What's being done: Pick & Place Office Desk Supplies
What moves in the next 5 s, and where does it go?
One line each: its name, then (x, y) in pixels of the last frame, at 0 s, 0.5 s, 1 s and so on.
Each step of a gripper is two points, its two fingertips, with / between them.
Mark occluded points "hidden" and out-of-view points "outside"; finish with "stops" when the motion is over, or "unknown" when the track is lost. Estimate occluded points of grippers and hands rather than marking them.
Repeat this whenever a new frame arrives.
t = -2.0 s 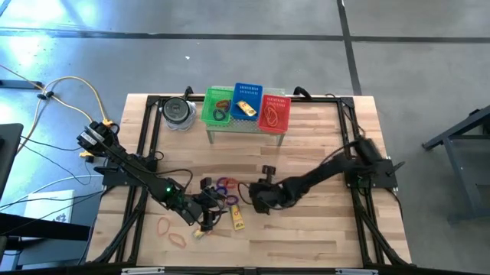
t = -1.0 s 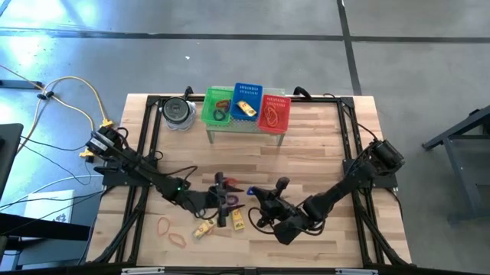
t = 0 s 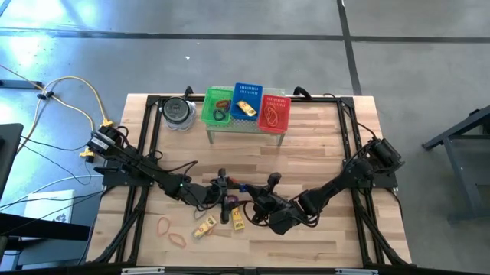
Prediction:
blue hair tie: (243, 189) (243, 191) (240, 190) (236, 193) (224, 155) (219, 115) hidden hidden (220, 105) stops
robot's left gripper: (248, 189)/(249, 202) (246, 186)/(248, 195) (246, 190)/(246, 192) (242, 192)/(242, 192) (226, 154)/(226, 155) (219, 103)/(219, 104) (219, 99)/(220, 100) (218, 90)/(224, 96) (215, 142)/(216, 151) (214, 170)/(211, 179) (219, 173)/(217, 181)
robot's right gripper: (245, 186)/(245, 186) (245, 187)/(245, 187) (243, 194)/(243, 193) (245, 202)/(249, 190) (250, 212)/(254, 199) (249, 214)/(253, 202) (251, 214)/(256, 202) (252, 217)/(256, 205) stops

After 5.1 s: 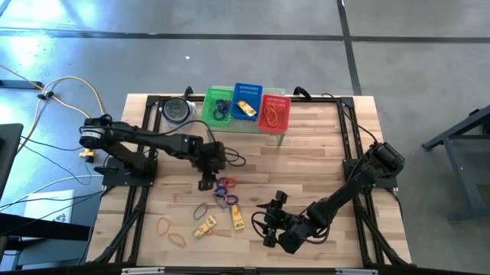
purple hair tie: (222, 183) (222, 183) (222, 183) hidden hidden hidden (221, 133) hidden hidden hidden (221, 107)
robot's left gripper: (218, 174)/(217, 182) (221, 171)/(222, 179) (222, 173)/(225, 180) (219, 174)/(222, 181) (217, 177)/(219, 181) (217, 178)/(217, 178) (221, 155)/(221, 155) (216, 101)/(216, 101) (218, 99)/(219, 100) (215, 92)/(220, 96) (200, 151)/(201, 158)

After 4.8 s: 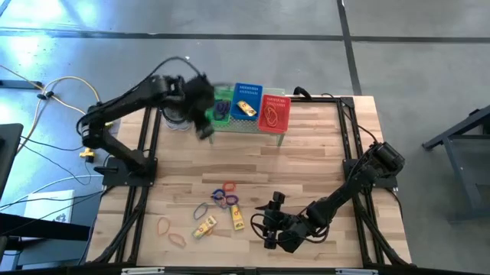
robot's left gripper: (208, 122)/(211, 128) (189, 182)/(190, 190) (183, 192)/(185, 199) (199, 194)/(201, 201) (198, 199)/(202, 204) stops

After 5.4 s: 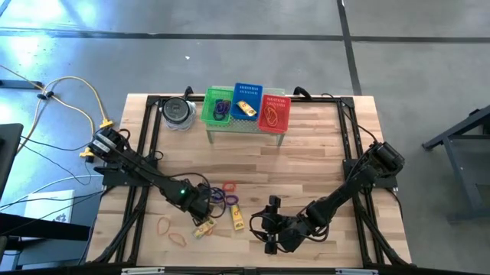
gray elastic band: hidden hidden hidden hidden (228, 212) (234, 219) (238, 224) (239, 225) (241, 225) (246, 224) (250, 223)
robot's left gripper: (196, 202)/(199, 208) (193, 204)/(194, 207) (196, 207)/(196, 207) (202, 202)/(202, 202) (221, 204)/(221, 204) (234, 220)/(234, 220) (238, 220)/(238, 220) (239, 220)/(239, 220) (241, 222)/(241, 222) (240, 224)/(240, 224) (240, 220)/(240, 230)
robot's right gripper: (250, 230)/(252, 217) (250, 230)/(252, 217) (250, 230)/(252, 217) (250, 231)/(252, 218) (239, 234)/(241, 221) (238, 231)/(240, 217) (236, 232)/(237, 219) (238, 230)/(239, 218) (239, 224)/(239, 221) (239, 223)/(239, 223) (243, 223)/(243, 223)

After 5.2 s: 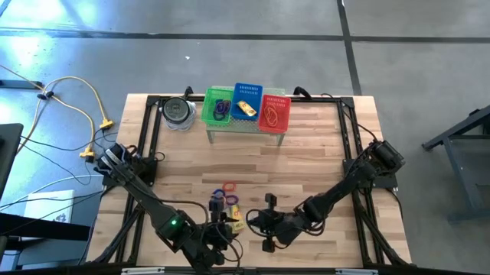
gray elastic band: (252, 223) (276, 185) (277, 125) (273, 112) stops
robot's left gripper: (239, 221)/(239, 233) (226, 231)/(228, 243) (225, 232)/(228, 244) (227, 230)/(230, 241) (226, 231)/(229, 242) (223, 227)/(226, 239) (217, 210)/(216, 221) (210, 190)/(209, 200) (204, 187)/(201, 197) (210, 179)/(209, 190) (220, 178)/(219, 188)
robot's right gripper: (248, 223)/(248, 223) (270, 186)/(270, 186) (272, 128)/(273, 128) (271, 112)/(271, 112) (266, 114)/(273, 106) (266, 111)/(276, 99) (276, 174)/(278, 156) (278, 214)/(282, 200) (277, 216)/(283, 204) (267, 213)/(273, 201) (264, 215)/(271, 203)

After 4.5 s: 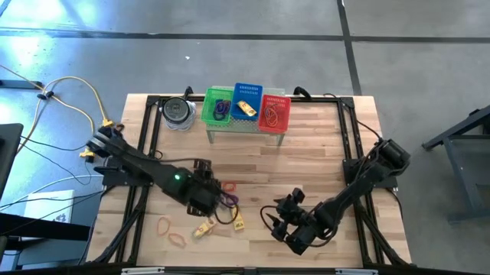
red hair tie: (229, 187) (229, 187) (229, 187) (230, 186) (230, 186) (227, 162) (224, 139) (221, 121) hidden (213, 111) (213, 111)
robot's left gripper: (210, 179)/(209, 190) (220, 178)/(219, 188) (226, 174)/(228, 183) (226, 177)/(228, 186) (221, 181)/(223, 185) (226, 190)/(226, 190) (226, 175)/(226, 175) (218, 114)/(218, 114) (212, 96)/(213, 96) (215, 96)/(219, 99) (220, 128)/(222, 133)

